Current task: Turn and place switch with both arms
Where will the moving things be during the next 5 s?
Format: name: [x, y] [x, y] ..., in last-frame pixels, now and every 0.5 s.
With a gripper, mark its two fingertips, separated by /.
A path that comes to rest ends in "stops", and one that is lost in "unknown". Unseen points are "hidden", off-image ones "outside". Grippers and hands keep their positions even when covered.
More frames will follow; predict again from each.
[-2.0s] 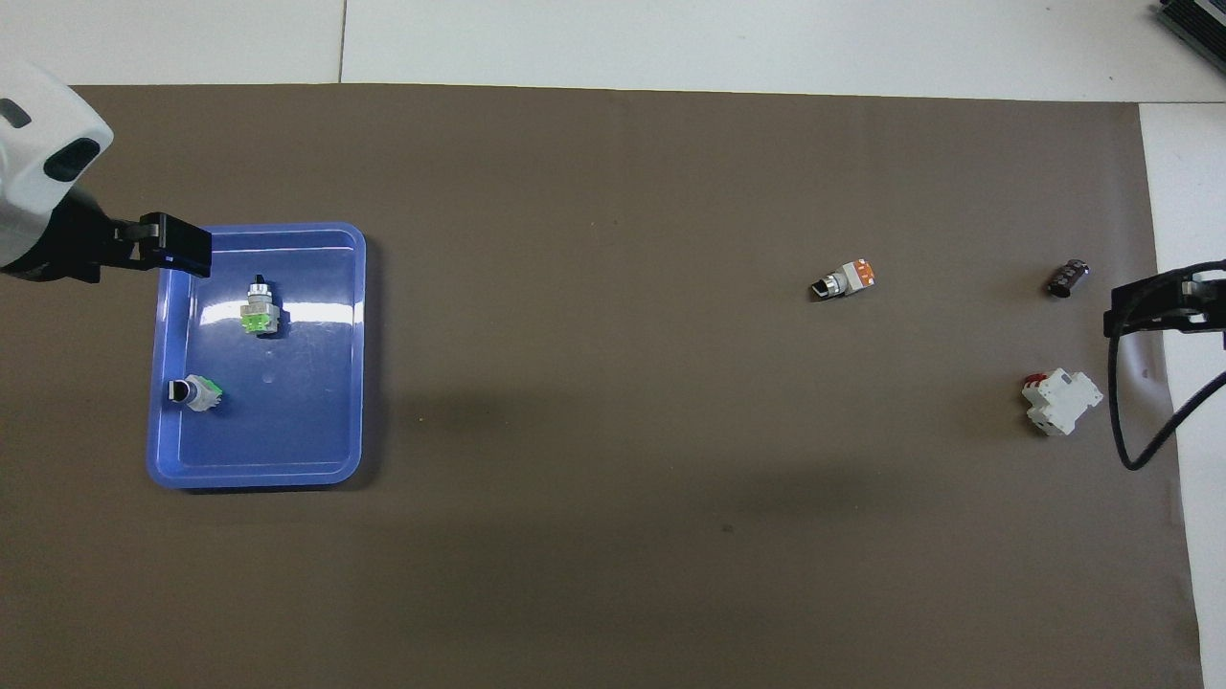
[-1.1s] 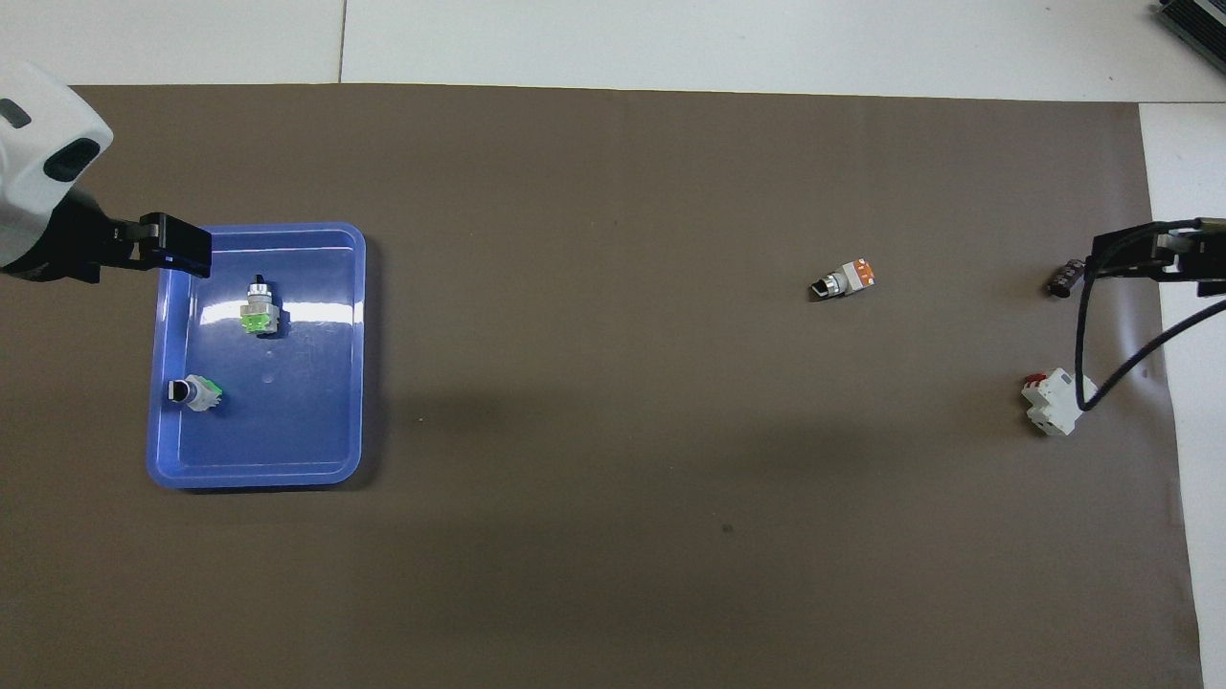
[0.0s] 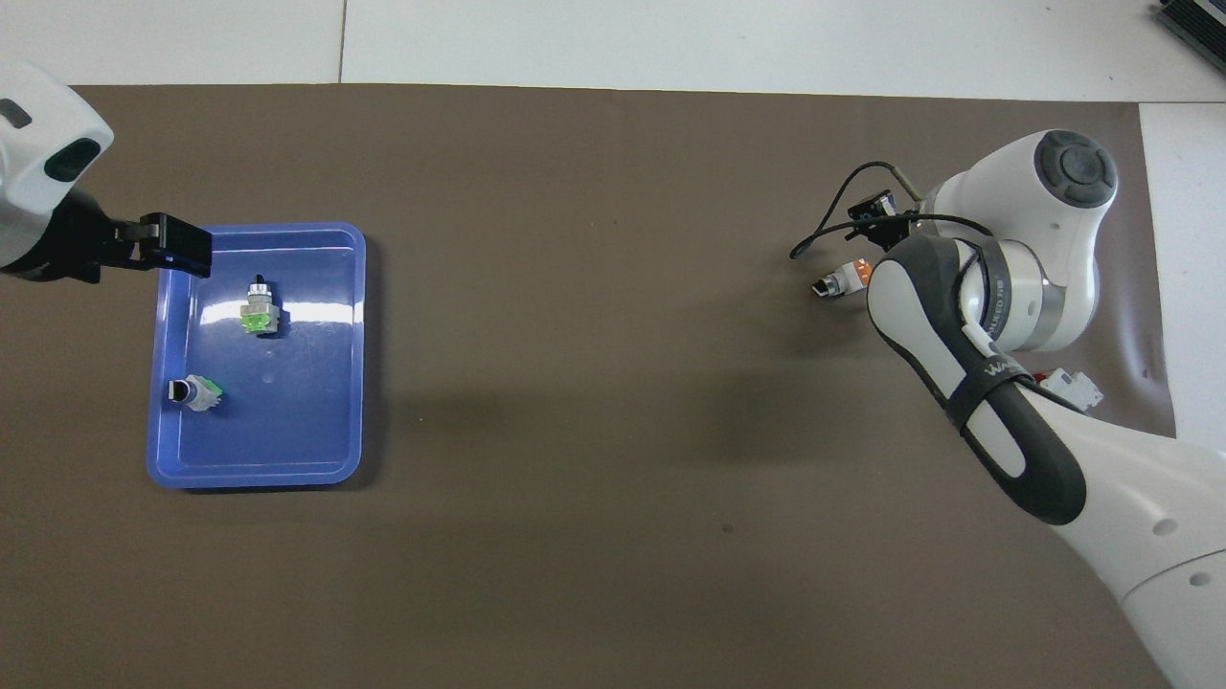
rotary selector switch with black knob: [845, 281] [845, 281] [845, 287] [843, 264] [757, 236] [617, 222] [535, 220] [517, 249] [505, 266] stops
robot's right gripper: [882, 303]/[846, 247] [872, 314]/[839, 261] [844, 295]/[833, 269] [823, 271]/[815, 237] [708, 264]/[709, 220] [581, 233]/[590, 184] [521, 260]/[526, 211] [511, 278]/[512, 230] [500, 292]/[499, 244] [498, 294]/[497, 246] [497, 301]/[495, 253]

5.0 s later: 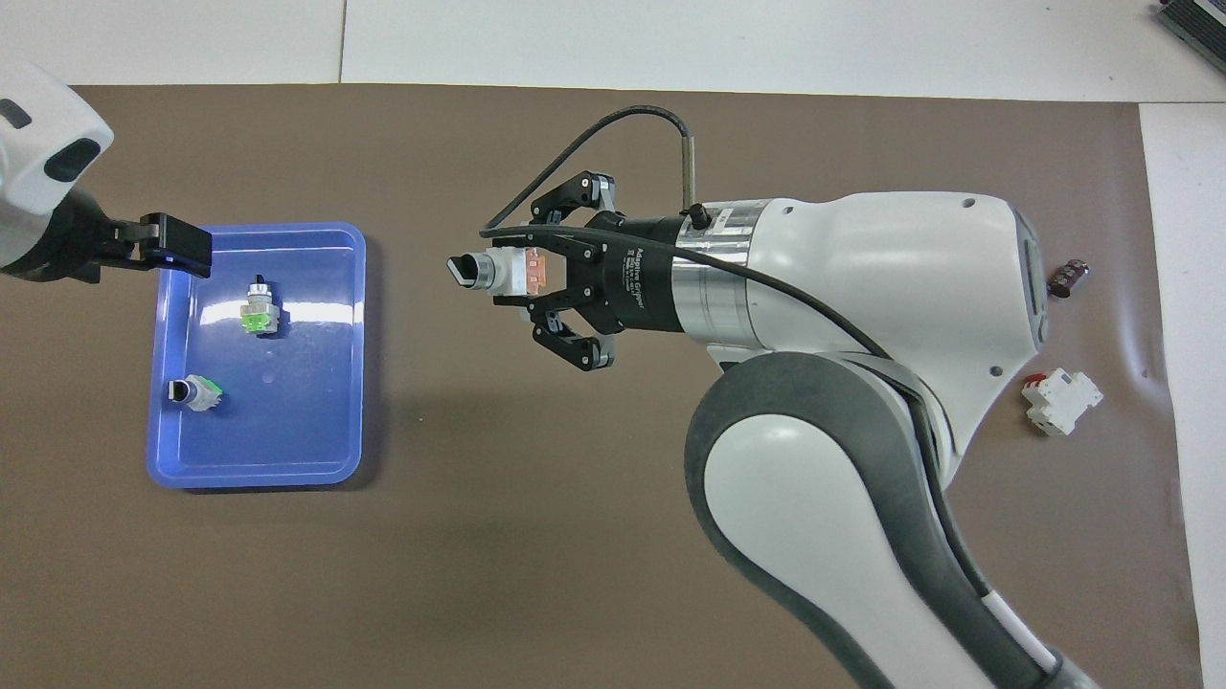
rotary selector switch with black knob: [500, 272] [498, 279] [498, 279] [498, 279] [498, 279] [498, 279] [491, 289] [484, 297] stops
robot's left gripper: [198, 265]/[93, 270] [198, 265]/[93, 270] [200, 266]/[95, 271] [285, 266]/[190, 284] [342, 243]/[282, 283] [370, 233]/[335, 273] [346, 198]/[318, 247] [414, 248]/[383, 285] [428, 290]/[402, 330] [412, 283]/[397, 317] [435, 278]/[420, 313]
robot's right gripper: [497, 300]/[495, 252] [497, 302]/[495, 254] [496, 304]/[494, 256] [496, 304]/[495, 256] [497, 304]/[495, 256] [496, 305]/[494, 257] [488, 316]/[485, 268] stops

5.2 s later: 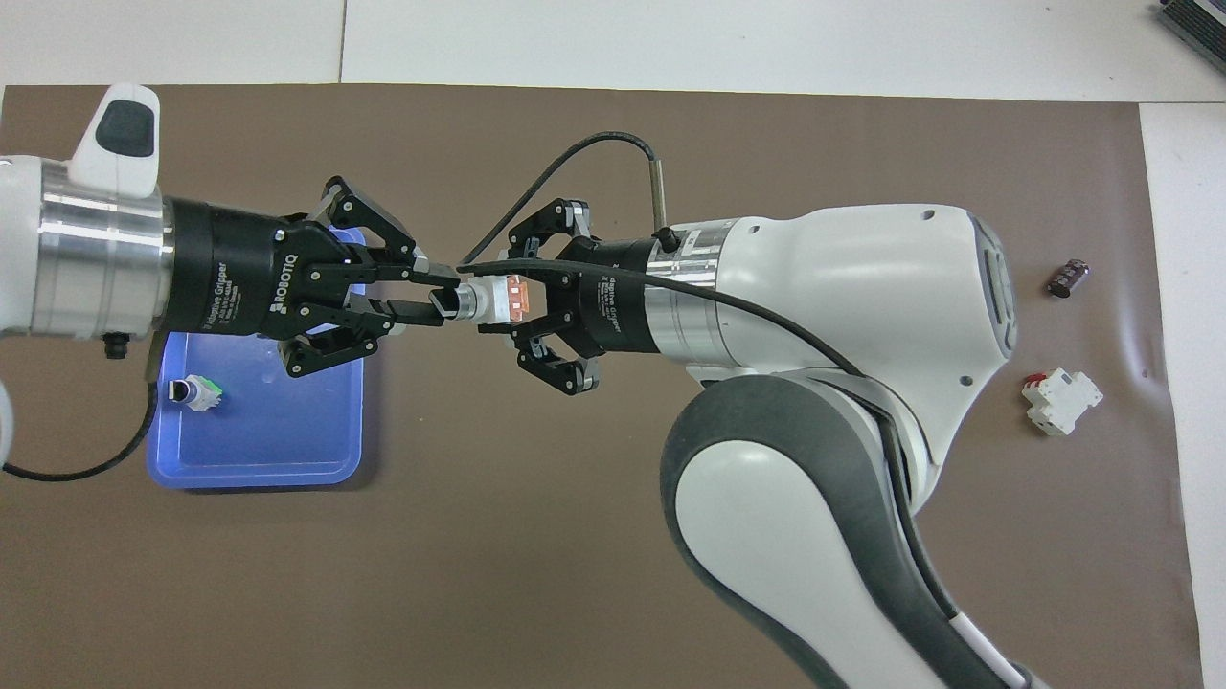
rotary selector switch with black knob: [483, 299] [485, 299] [490, 293] [493, 294] [501, 294] [508, 291] [514, 286] [515, 281] [513, 280] [508, 281] [435, 299]
robot's left gripper: [448, 277]/[433, 312] [450, 265]/[437, 299] [446, 280]/[442, 291] [449, 281]/[445, 292] [458, 283]/[456, 295] [463, 283]/[464, 296] [468, 284]/[471, 295] [469, 290]/[475, 296] [469, 288]/[476, 293] [463, 283]/[470, 288] [412, 297]/[420, 302]
robot's right gripper: [482, 323]/[479, 276] [485, 323]/[481, 275] [489, 318]/[486, 270] [491, 319]/[488, 271] [502, 317]/[498, 270] [507, 314]/[505, 266] [512, 309]/[510, 261] [512, 307]/[510, 260] [511, 304]/[509, 257] [509, 315]/[505, 255] [515, 363]/[491, 260]

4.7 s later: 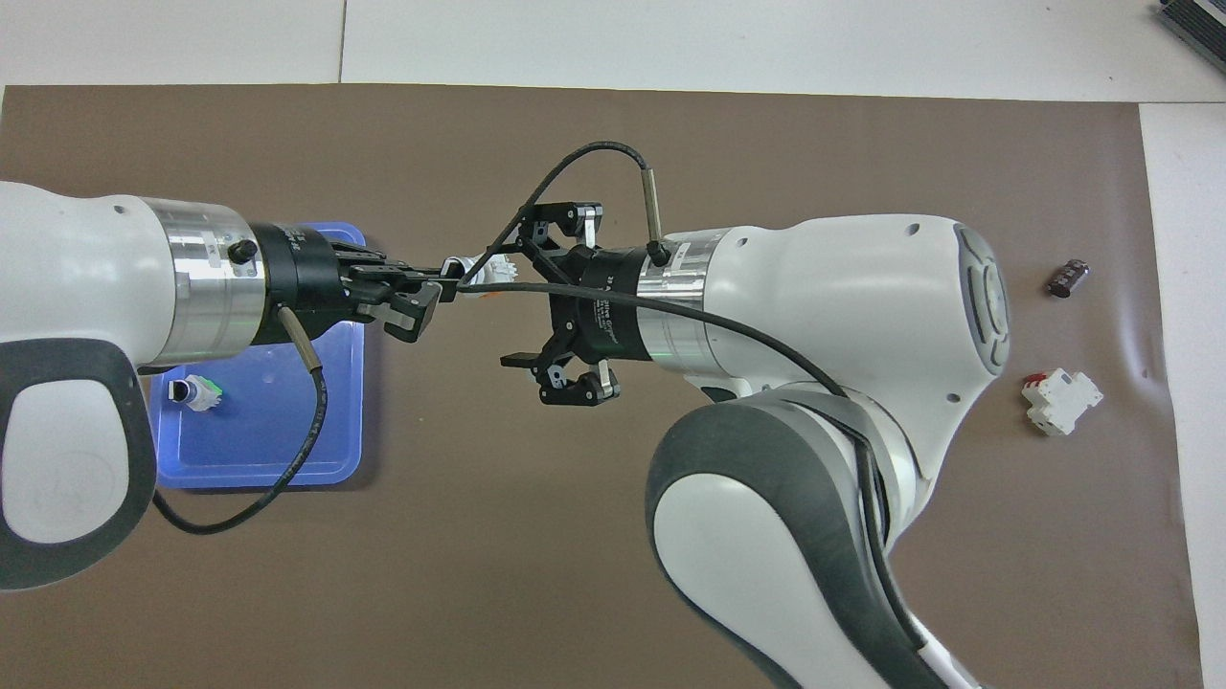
rotary selector switch with black knob: [483, 274] [390, 323] [320, 364] [288, 395] [272, 399] [280, 366] stops
robot's left gripper: [440, 280]/[447, 285] [365, 326]/[371, 333] [264, 376]/[266, 384] [233, 408]/[232, 416] [228, 377]/[213, 410] [262, 331]/[230, 361] [375, 324]/[337, 338] [317, 277]/[277, 279] [92, 235]/[56, 234] [113, 247]/[74, 245] [83, 254]/[9, 252]
robot's right gripper: [504, 353]/[492, 255] [554, 368]/[507, 279] [705, 286]/[640, 220] [927, 233]/[843, 200] [1134, 292]/[1032, 276] outside/[1134, 318] outside/[1119, 321] [1220, 337]/[1106, 323] stops

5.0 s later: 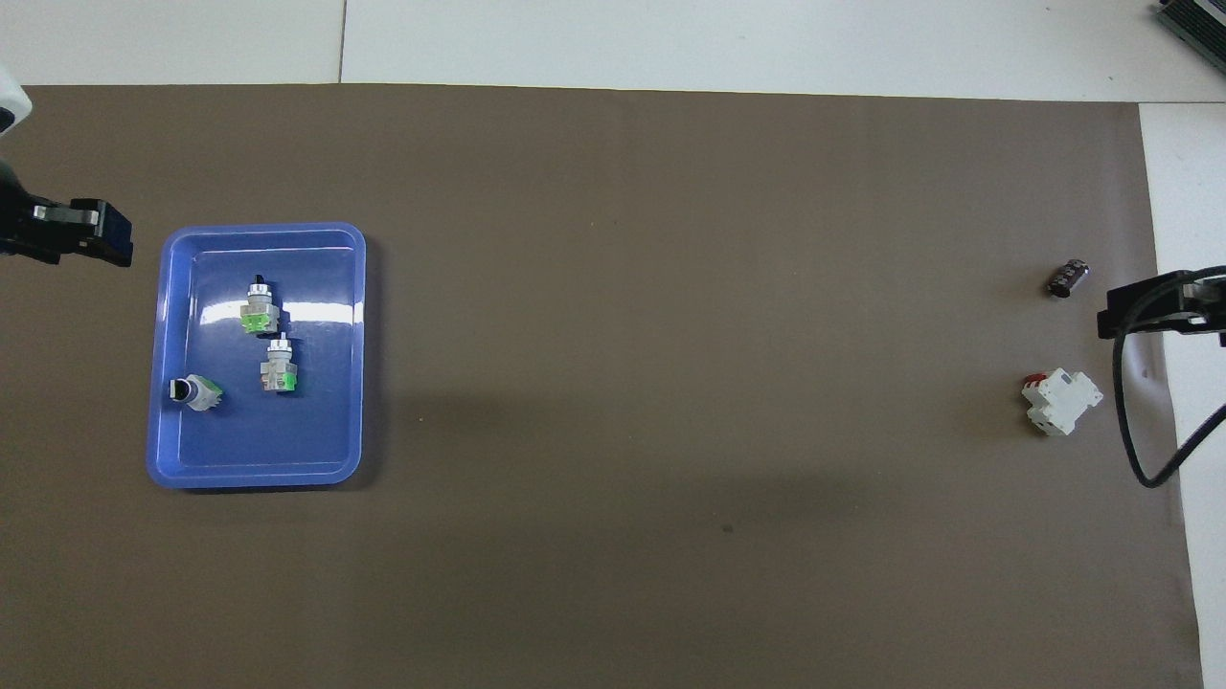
robot's left gripper: [76, 255]/[1, 253] [32, 257]/outside [32, 257]/outside [64, 264]/outside [36, 274]/outside stops

